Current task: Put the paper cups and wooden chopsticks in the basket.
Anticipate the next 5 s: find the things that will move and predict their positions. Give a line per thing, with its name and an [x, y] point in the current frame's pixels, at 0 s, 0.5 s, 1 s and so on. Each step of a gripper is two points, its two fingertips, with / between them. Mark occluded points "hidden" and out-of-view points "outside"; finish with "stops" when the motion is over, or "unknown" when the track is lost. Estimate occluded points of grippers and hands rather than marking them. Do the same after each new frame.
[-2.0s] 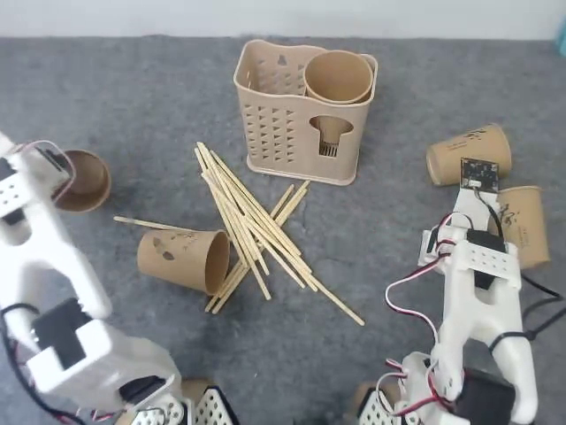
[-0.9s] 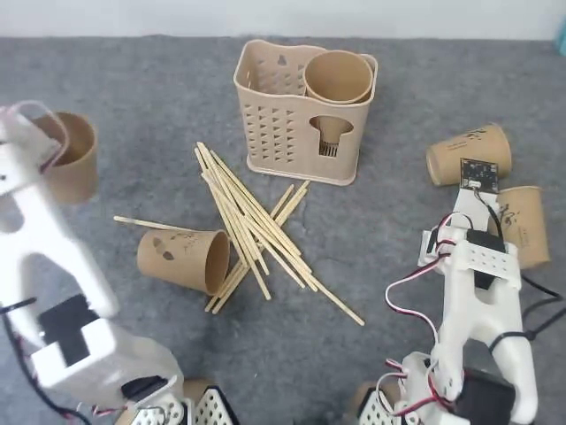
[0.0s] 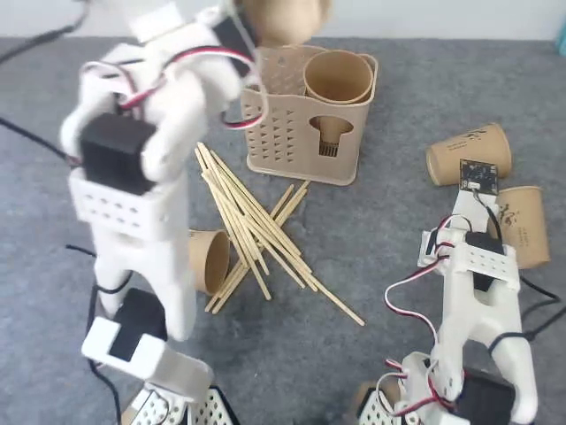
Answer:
brown paper cup: [285, 12] [342, 41] [346, 60] [340, 72] [338, 76] stops
left gripper: [258, 11]/[248, 11] [315, 50]/[302, 48] [322, 69]/[299, 67] [207, 91]/[181, 91] [140, 143]/[117, 146] [106, 215]/[88, 221] [74, 271]/[61, 280] [58, 265]/[49, 272] stops
right gripper: [449, 248]/[460, 250] [446, 247]/[457, 249] [445, 249]/[455, 251] [436, 252]/[447, 253] [402, 258]/[412, 257] [351, 266]/[361, 261] [293, 274]/[304, 263] [221, 280]/[234, 262] [199, 280]/[213, 262] [200, 275]/[213, 257] [214, 271]/[223, 254]

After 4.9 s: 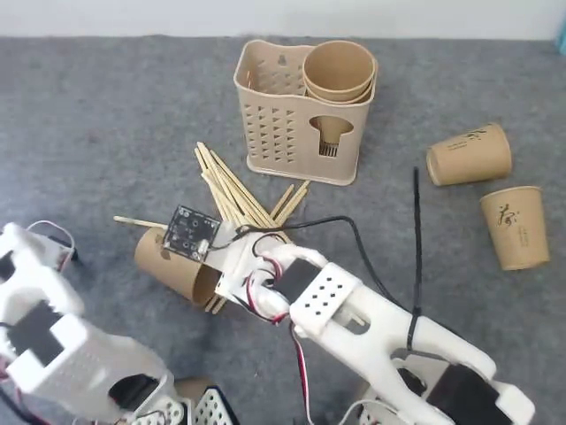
brown paper cup: [180, 265] [180, 265] [190, 257] [250, 213] [349, 238] [404, 256] [408, 232] [409, 218] [413, 176] [418, 135] [381, 76]
right gripper: [214, 272]/[224, 253] [213, 268]/[219, 258] [221, 260]/[226, 252] [277, 216]/[283, 210] [374, 228]/[381, 223] [427, 244]/[434, 239] [427, 230]/[436, 226] [425, 221]/[436, 217] [439, 182]/[449, 179] [452, 142]/[462, 142] [416, 86]/[426, 85]

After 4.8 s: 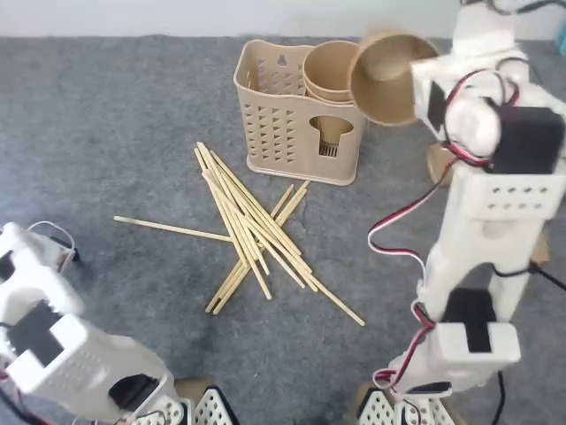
brown paper cup: [395, 79] [360, 71] [342, 62] [347, 56] [347, 56] [347, 55] [347, 56] [339, 71] stops
brown paper cup: [471, 156] [471, 156] [471, 156] hidden hidden [471, 156] [471, 156] [471, 156] hidden [471, 156] [451, 151]
right gripper: [431, 89]/[440, 89] [394, 82]/[403, 81] [375, 76]/[390, 74] [393, 85]/[415, 83] [392, 120]/[412, 119] [352, 145]/[371, 141] [365, 100]/[383, 98] [407, 128]/[424, 127] [474, 167]/[492, 170] [522, 166]/[538, 172] [499, 153]/[516, 159]

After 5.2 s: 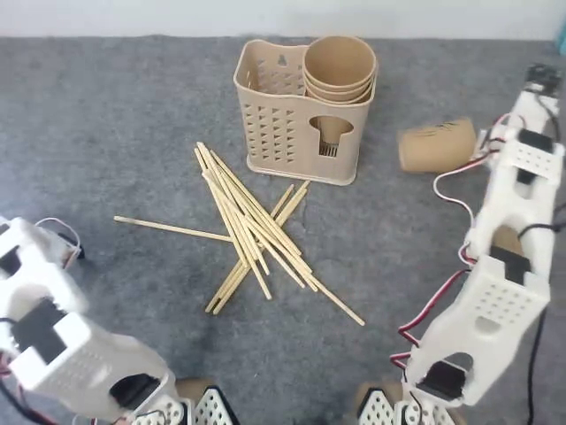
brown paper cup: [438, 147] [397, 136] [392, 126] [398, 109] [400, 133] [400, 145] [397, 137] [395, 134] [400, 154] [408, 178] [403, 195]
right gripper: [478, 147]/[497, 153] [421, 139]/[440, 142] [412, 130]/[433, 132] [393, 117]/[414, 119] [426, 142]/[447, 144] [439, 156]/[460, 157] [422, 154]/[441, 150] [410, 153]/[426, 146] [420, 157]/[429, 154] [427, 171]/[437, 168] [420, 186]/[430, 183]

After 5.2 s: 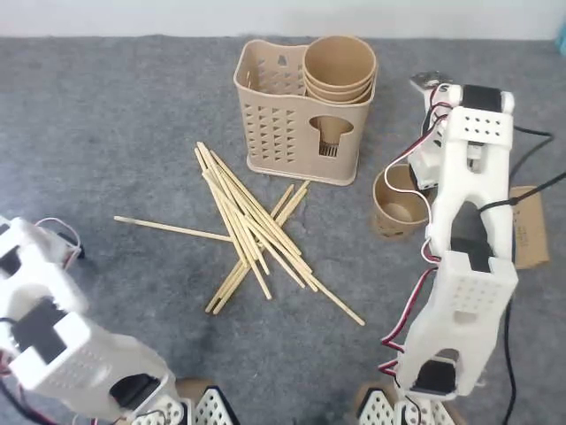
brown paper cup: [402, 202] [404, 202] [407, 169] [412, 128] [382, 65] [355, 44] [353, 47] [355, 46] [355, 46] [348, 52] [339, 61]
right gripper: [417, 192]/[428, 189] [426, 196]/[437, 194] [435, 170]/[446, 169] [444, 137]/[454, 137] [419, 80]/[428, 80] [390, 57]/[400, 57] [381, 64]/[399, 63] [395, 95]/[418, 94] [406, 134]/[427, 133] [385, 116]/[405, 114] [393, 95]/[412, 94]

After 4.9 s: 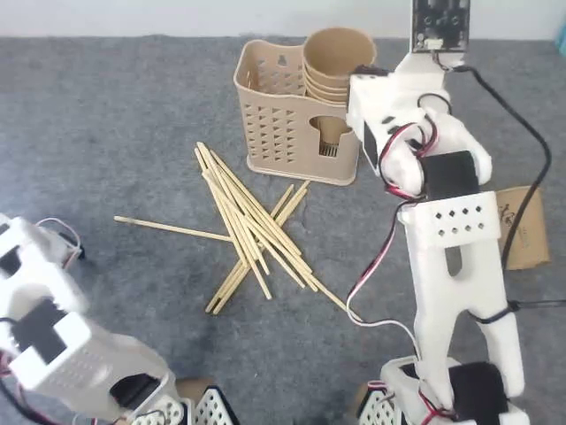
brown paper cup: [516, 227] [516, 227] [516, 227] [519, 230] [525, 238] [522, 267] [519, 298] [520, 326] [521, 324] [525, 314] [531, 298]
right gripper: [382, 89]/[402, 87] [436, 123]/[455, 125] [491, 157]/[509, 163] [527, 185]/[544, 194] [534, 205]/[552, 213] [534, 237]/[547, 243] [538, 276]/[546, 281] [549, 319]/[556, 325] [543, 325]/[554, 335] [547, 317]/[557, 325] [555, 305]/[562, 311]

